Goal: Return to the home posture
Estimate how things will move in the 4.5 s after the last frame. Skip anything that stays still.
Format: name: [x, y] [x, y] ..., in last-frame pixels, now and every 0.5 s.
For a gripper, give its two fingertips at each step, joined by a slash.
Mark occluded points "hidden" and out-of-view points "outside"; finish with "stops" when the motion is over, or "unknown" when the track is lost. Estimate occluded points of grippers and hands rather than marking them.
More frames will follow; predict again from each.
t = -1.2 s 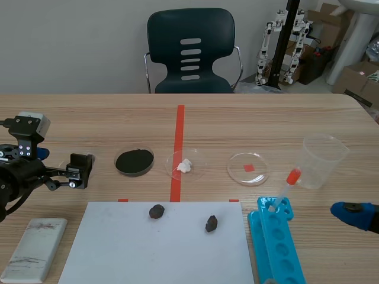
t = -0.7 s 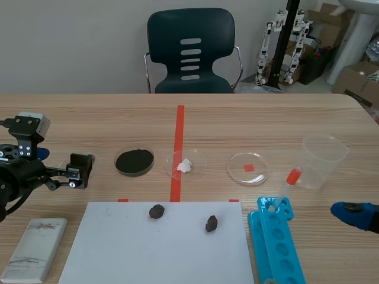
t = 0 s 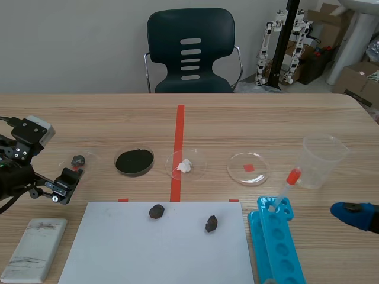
robot's left gripper: [38, 151]/[78, 169] [25, 148]/[68, 179] [30, 169]/[76, 217] [33, 172]/[82, 229] stops

